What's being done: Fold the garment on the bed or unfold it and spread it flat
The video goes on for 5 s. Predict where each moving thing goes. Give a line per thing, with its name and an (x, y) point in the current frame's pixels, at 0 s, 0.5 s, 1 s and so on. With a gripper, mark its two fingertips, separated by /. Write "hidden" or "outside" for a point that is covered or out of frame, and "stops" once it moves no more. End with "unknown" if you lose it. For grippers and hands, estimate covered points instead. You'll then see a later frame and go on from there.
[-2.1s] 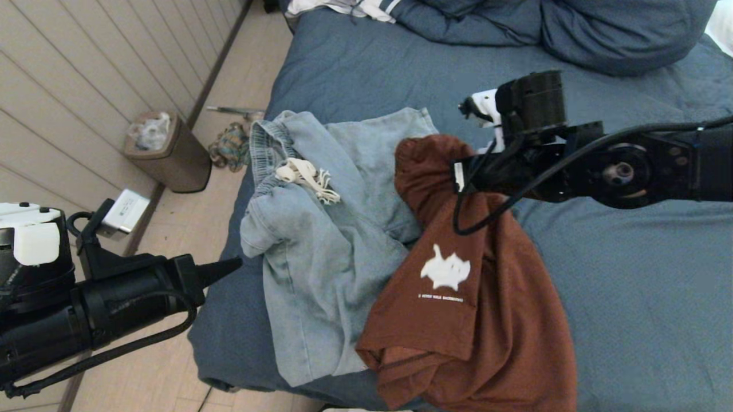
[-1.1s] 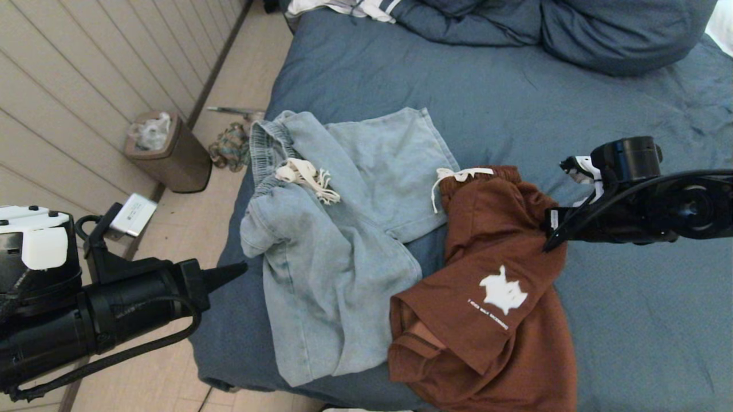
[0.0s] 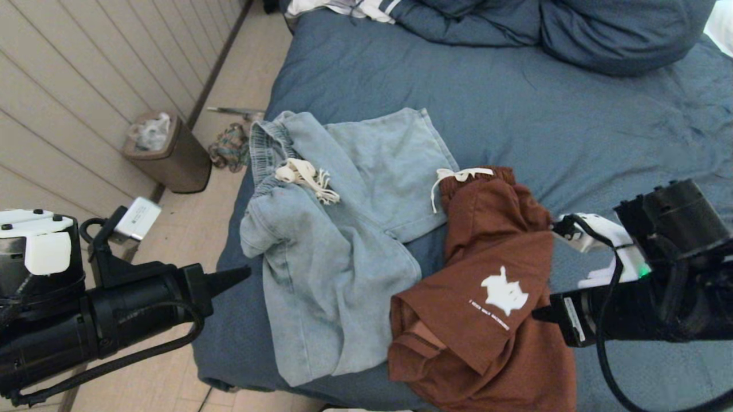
brown shorts: (489, 300) (489, 300) (489, 300) (489, 300) (488, 300) (489, 301) (497, 309) (506, 316) stops
robot's left gripper: (247, 270)/(248, 270) (248, 273)/(249, 272) (251, 277)/(252, 277) (251, 277)/(252, 277) (251, 277)/(252, 277) (251, 276)/(252, 276) (248, 272)/(249, 272) (247, 272)/(248, 272) (247, 272)/(248, 272) (259, 265)/(260, 265) (318, 204)/(319, 203)
robot's right gripper: (534, 314)/(535, 313) (504, 354)/(524, 342) (468, 373)/(504, 344) (456, 373)/(498, 340) (464, 363)/(482, 349) (489, 347)/(490, 346) (591, 396)/(592, 395) outside outside (629, 351)/(664, 344) (577, 249)/(578, 249)

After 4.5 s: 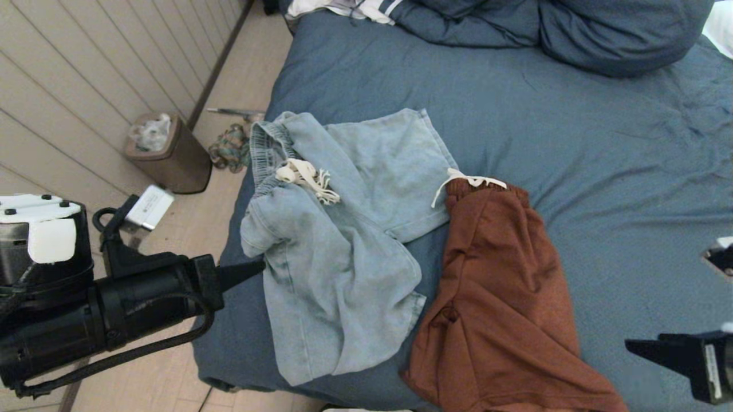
robot's left gripper: (262, 264)/(263, 264) (322, 196)/(323, 196) (404, 168)/(405, 167) (453, 208)/(454, 208) (459, 218)/(460, 218) (439, 301)/(441, 302) (431, 350)/(432, 351) (429, 372)/(443, 381) (415, 370)/(455, 398) (406, 354)/(453, 384) (386, 345)/(438, 376)
robot's right gripper: (626, 346)/(658, 340) (574, 240)/(576, 241) (532, 196)/(558, 200) (512, 208)/(550, 211) (479, 190)/(523, 190) (468, 248)/(516, 240) (469, 228)/(519, 222) (490, 182)/(541, 183) (501, 175)/(549, 178) (508, 168)/(557, 172) (510, 170)/(559, 174)

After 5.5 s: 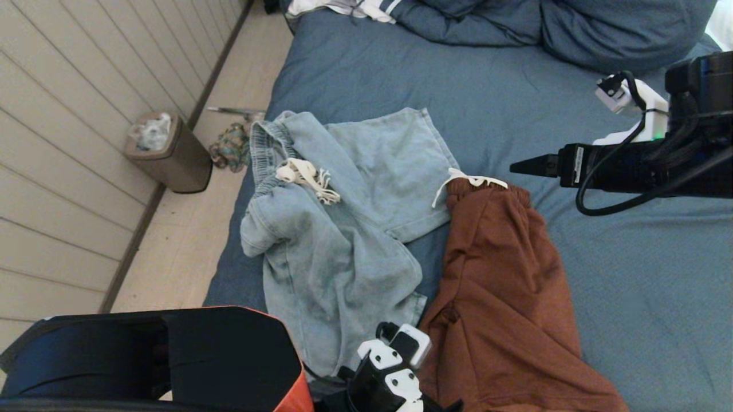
robot's left gripper: (407, 363)/(463, 403) (418, 367)/(475, 408) (387, 338)/(440, 371) (404, 347)/(458, 384) (422, 353)/(477, 394) (432, 360)/(488, 402) (436, 360)/(492, 402) (447, 368)/(478, 391) (461, 375)/(463, 377) stops
robot's right gripper: (511, 169)/(559, 172) (512, 167)/(561, 171) (514, 165)/(563, 169) (513, 164)/(562, 168) (513, 164)/(562, 168) (514, 161)/(563, 165) (515, 159)/(564, 163) (515, 158)/(564, 163) (524, 164)/(572, 169) (561, 268)/(613, 274) (584, 396)/(638, 392)

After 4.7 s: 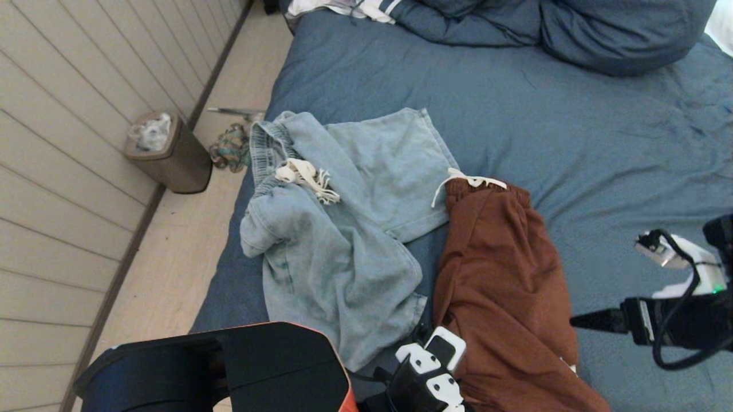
robot's left gripper: (457, 376)/(459, 378) (458, 374)/(460, 376) (460, 363)/(462, 365) (460, 363)/(462, 365) (459, 364)/(462, 365) (460, 363)/(462, 364) (463, 368)/(465, 370) (466, 394)/(468, 396) outside outside (494, 352)/(498, 354)
robot's right gripper: (571, 323)/(625, 326) (577, 397)/(630, 393) (556, 395)/(604, 389) (523, 394)/(566, 386) (510, 394)/(552, 385) (516, 403)/(540, 396) outside outside outside outside (566, 377)/(569, 378)

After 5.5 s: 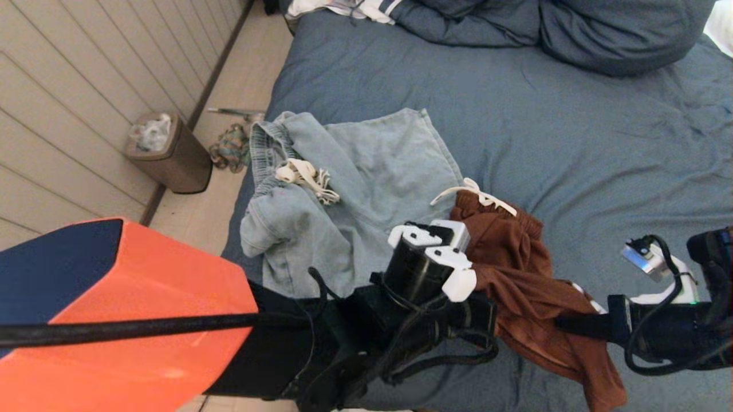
brown shorts: (518, 288) (515, 273) (511, 261) stops
robot's left gripper: (481, 293)/(484, 294) (477, 248)/(480, 249) (464, 230)/(466, 230) (440, 230)/(469, 231) (406, 198)/(451, 195) (376, 206)/(428, 201) (367, 205)/(423, 200) (363, 213)/(420, 208) (346, 251)/(388, 249) (338, 276)/(340, 276) (336, 284)/(337, 284)
robot's right gripper: (557, 328)/(560, 330) (555, 296)/(558, 297) (547, 260)/(550, 262) (534, 250)/(553, 265) (553, 231)/(578, 256) (579, 239)/(591, 251) (601, 256)/(602, 257) (594, 254)/(609, 266) (607, 252)/(633, 275) (584, 303)/(619, 323) (514, 326)/(541, 323)

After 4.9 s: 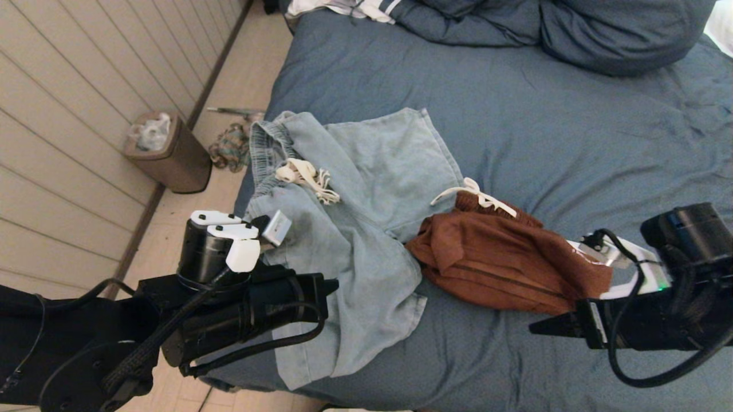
brown shorts: (512, 259) (512, 259) (512, 259) (511, 259) (507, 254) (499, 245) (499, 245) (499, 245) (499, 245) (501, 239) (504, 231)
robot's left gripper: (337, 283)/(338, 283) (334, 281)/(335, 281) (337, 288)/(338, 288) (339, 294)/(341, 294) (342, 300)/(343, 300) stops
robot's right gripper: (531, 332)/(565, 331) (485, 298)/(487, 298) (481, 301)/(483, 301) (476, 275)/(478, 275) (473, 239)/(474, 239) (486, 175)/(488, 175) (496, 190)/(498, 190) (550, 285)/(552, 285) (519, 313)/(521, 313) (477, 287)/(479, 287) (476, 247)/(478, 247)

